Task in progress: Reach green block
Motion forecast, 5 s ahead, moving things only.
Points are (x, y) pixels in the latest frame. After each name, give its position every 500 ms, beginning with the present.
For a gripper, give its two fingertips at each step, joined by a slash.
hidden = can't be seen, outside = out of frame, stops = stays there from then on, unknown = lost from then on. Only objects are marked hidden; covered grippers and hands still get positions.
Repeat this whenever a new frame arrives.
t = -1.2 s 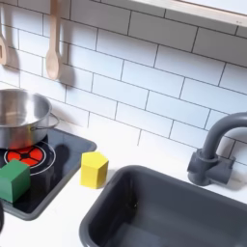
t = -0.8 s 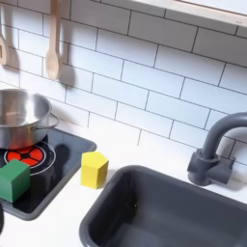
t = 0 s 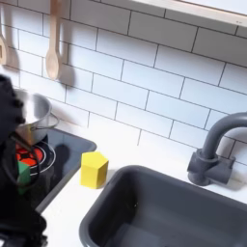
gripper: outside/(24, 245) outside/(23, 215) outside/(26, 191) outside/(30, 176) outside/(30, 162) outside/(29, 150) outside/(32, 148) outside/(33, 148) (2, 144)/(35, 154) (8, 149)/(40, 160) (11, 156)/(42, 166)

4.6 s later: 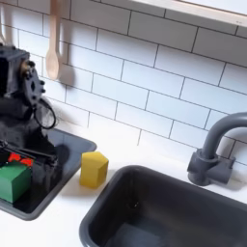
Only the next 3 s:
gripper: (9, 150)/(41, 161) (11, 157)/(42, 167) (10, 158)/(41, 169) (9, 164)/(39, 176) (11, 163)/(41, 174) stops

